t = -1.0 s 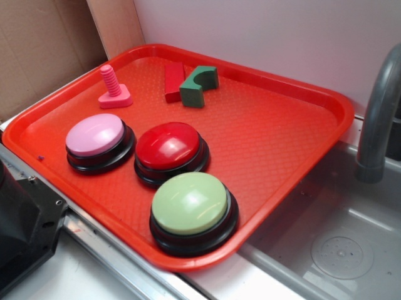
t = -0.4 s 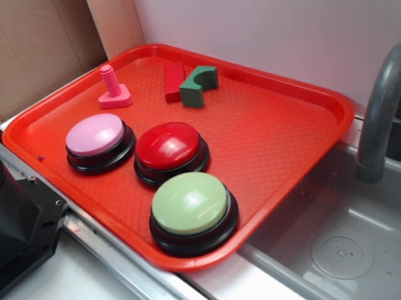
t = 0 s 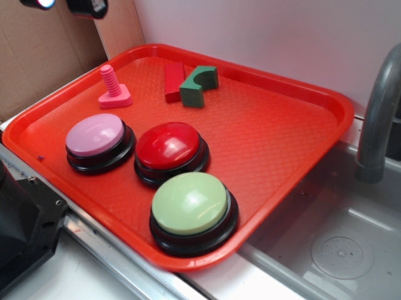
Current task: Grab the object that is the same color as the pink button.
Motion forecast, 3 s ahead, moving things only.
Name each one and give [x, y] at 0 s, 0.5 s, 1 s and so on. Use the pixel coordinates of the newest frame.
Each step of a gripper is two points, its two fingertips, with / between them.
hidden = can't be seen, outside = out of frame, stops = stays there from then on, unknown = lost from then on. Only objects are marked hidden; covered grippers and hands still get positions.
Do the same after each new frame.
robot's right gripper: [50, 10]/[92, 17] [54, 34]/[98, 38] [86, 56]/[123, 60] [91, 66]/[127, 73] [96, 85]/[126, 93] [98, 79]/[116, 84] [67, 4]/[88, 5]

